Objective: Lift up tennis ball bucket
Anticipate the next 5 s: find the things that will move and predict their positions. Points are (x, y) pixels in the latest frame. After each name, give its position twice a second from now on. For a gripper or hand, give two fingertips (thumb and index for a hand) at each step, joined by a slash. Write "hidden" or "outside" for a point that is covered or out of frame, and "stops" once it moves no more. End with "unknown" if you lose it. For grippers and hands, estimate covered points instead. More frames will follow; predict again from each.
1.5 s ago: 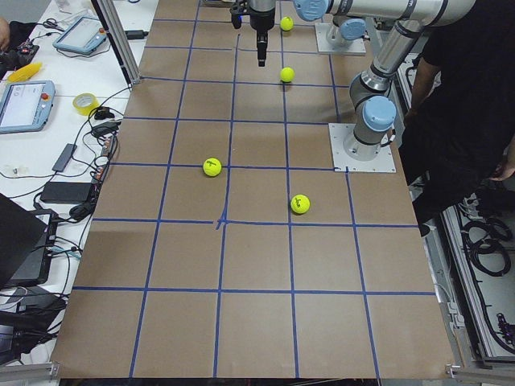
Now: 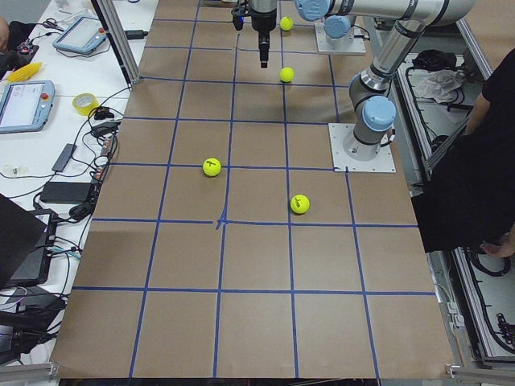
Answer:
clear tennis ball can: (218, 1) (218, 1) (218, 1) (218, 1) hidden hidden hidden hidden hidden (215, 43) (219, 58)
person's hand: (485, 243)/(480, 247) (481, 215)/(476, 221) (476, 188)/(472, 196) (475, 170)/(471, 180) (485, 185)/(479, 195) (496, 200)/(488, 211) (499, 215)/(503, 223) (497, 200)/(499, 207) (495, 182)/(492, 188) (493, 170)/(488, 175) (492, 169)/(488, 175)
robot's left gripper: (265, 68)/(264, 52) (265, 68)/(264, 52) (266, 70)/(265, 53) (266, 70)/(265, 53) (266, 69)/(265, 53) (266, 69)/(265, 53) (265, 69)/(265, 52) (263, 75)/(261, 59) (261, 94)/(258, 76) (262, 100)/(259, 82) (263, 100)/(259, 82)
robot's right gripper: outside outside outside outside outside outside outside (203, 13)/(197, 8) (213, 32)/(201, 27) (226, 65)/(210, 61) (233, 86)/(218, 83)

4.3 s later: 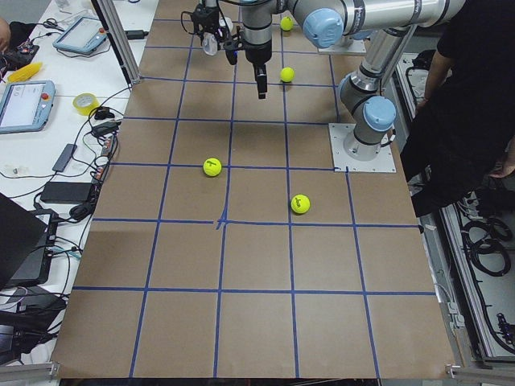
clear tennis ball can: (213, 38) (218, 52) (222, 67) (226, 78) stops
robot's left gripper: (262, 99)/(259, 81) (263, 100)/(259, 82) (263, 100)/(259, 82) (263, 100)/(259, 82) (259, 100)/(256, 82) (243, 92)/(241, 71) (222, 85)/(222, 63) (217, 88)/(219, 67) (221, 92)/(222, 72) (227, 94)/(227, 74) (228, 91)/(227, 74)
robot's right gripper: (219, 51)/(204, 47) (233, 81)/(217, 78) (233, 90)/(217, 88) (233, 90)/(215, 86) (226, 72)/(207, 65) (222, 12)/(204, 3) outside outside outside stops

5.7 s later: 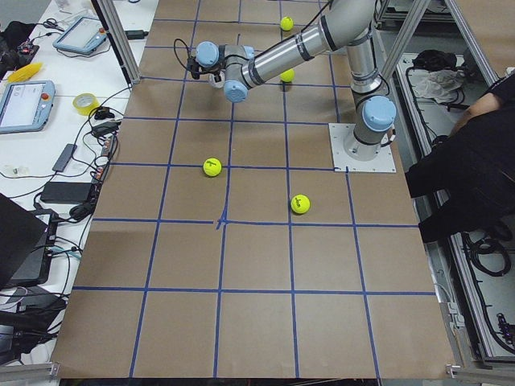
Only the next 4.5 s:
clear tennis ball can: (218, 76) (211, 78) (204, 80) (198, 83) (201, 84) stops
robot's left gripper: (217, 71)/(216, 68) (202, 58)/(201, 57) (197, 67)/(197, 66) (195, 69)/(195, 68) (199, 71)/(199, 70) (202, 71)/(202, 68) (205, 66)/(205, 53) (211, 52)/(212, 36) (220, 61)/(222, 44) (241, 69)/(242, 52)

